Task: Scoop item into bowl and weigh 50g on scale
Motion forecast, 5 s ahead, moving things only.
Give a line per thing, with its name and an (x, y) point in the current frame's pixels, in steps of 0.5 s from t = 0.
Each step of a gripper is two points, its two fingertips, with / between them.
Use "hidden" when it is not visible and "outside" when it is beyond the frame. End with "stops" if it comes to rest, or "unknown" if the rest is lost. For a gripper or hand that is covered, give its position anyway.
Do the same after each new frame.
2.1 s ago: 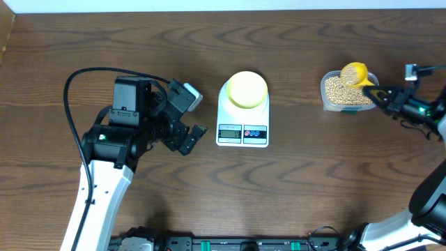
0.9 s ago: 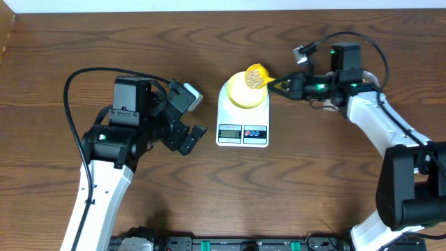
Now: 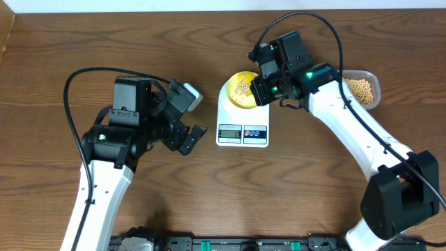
yellow plastic scoop: (249, 86) (249, 77) (247, 80) (296, 70) (356, 71) (362, 86) (366, 89) (361, 88) (357, 87) (363, 87) (369, 90)
robot's right gripper: (253, 88)/(253, 88) (252, 84)/(252, 84) (252, 85)/(252, 85) (295, 72)/(295, 72) (361, 74)/(361, 74) (362, 89)/(362, 89) (369, 88)/(369, 88) (360, 91)/(360, 91) (350, 93)/(350, 93) (364, 93)/(364, 93) (372, 96)/(372, 96)

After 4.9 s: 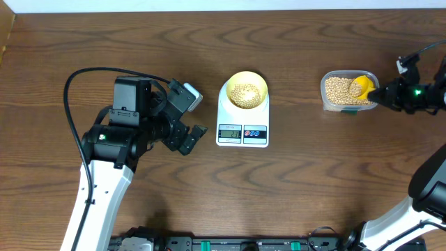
yellow plastic scoop: (369, 90) (371, 90) (347, 88) (322, 85) (292, 84) (271, 78) (261, 72) (295, 68) (330, 63) (361, 62) (366, 73)
robot's right gripper: (370, 96)/(370, 96) (375, 97)/(375, 97) (371, 94)/(371, 94) (338, 92)/(338, 92) (299, 91)/(299, 91) (266, 87)/(266, 87) (257, 85)/(257, 85) (258, 85)/(258, 85) (297, 65)/(297, 65) (368, 71)/(368, 71) (366, 77)/(366, 77)

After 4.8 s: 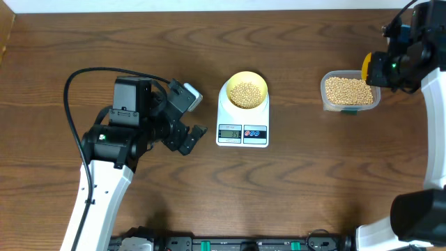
yellow plastic scoop: (371, 69) (358, 80) (357, 85) (351, 82) (348, 85) (355, 88) (368, 86) (353, 81) (305, 78) (275, 79) (268, 81)
robot's right gripper: (371, 75)/(371, 75) (356, 84)/(356, 84) (358, 89)/(358, 89) (351, 86)/(351, 86) (344, 89)/(344, 89) (354, 92)/(354, 92) (375, 92)/(375, 92) (366, 87)/(366, 87) (310, 84)/(310, 84) (274, 87)/(274, 87) (267, 85)/(267, 85)

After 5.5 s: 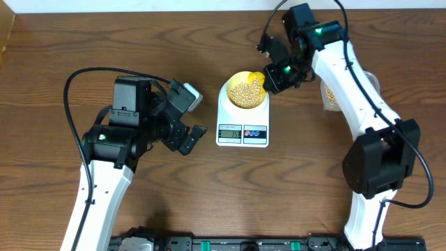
yellow plastic scoop: (261, 82) (252, 75) (249, 77) (288, 52) (348, 53) (307, 51) (261, 64) (255, 76) (252, 81) stops
robot's right gripper: (265, 87)/(265, 87) (259, 83)/(259, 83) (257, 85)/(257, 85) (290, 58)/(290, 58) (350, 58)/(350, 58) (309, 57)/(309, 57) (268, 69)/(268, 69) (259, 81)/(259, 81) (259, 83)/(259, 83) (259, 85)/(259, 85) (257, 87)/(257, 87)

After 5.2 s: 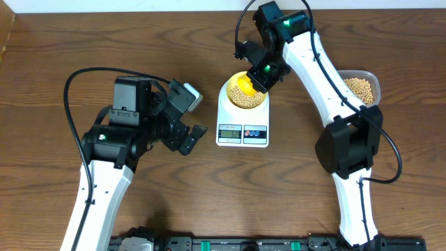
yellow plastic scoop: (250, 84) (248, 86) (245, 88) (251, 81) (256, 72) (292, 61) (350, 48) (371, 49) (366, 61) (361, 72) (358, 79)
robot's right gripper: (256, 88)/(256, 88) (254, 91)/(254, 91) (249, 95)/(249, 95) (260, 86)/(260, 86) (266, 74)/(266, 74) (278, 64)/(278, 64) (353, 51)/(353, 51) (398, 67)/(398, 67) (367, 79)/(367, 79) (364, 74)/(364, 74) (364, 80)/(364, 80)

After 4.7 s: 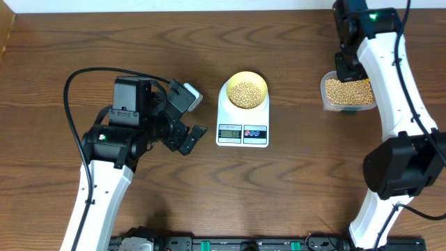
yellow plastic scoop: (360, 77) (357, 81) (356, 85) (358, 90) (359, 94) stops
robot's right gripper: (362, 75)/(362, 75) (364, 82)/(364, 82) (352, 82)/(366, 91) (363, 94)/(391, 112) (380, 85)/(414, 100) (398, 76)/(440, 88) (402, 80)/outside (415, 72)/outside (430, 74)/outside (388, 76)/(440, 72) (341, 117)/(388, 107)

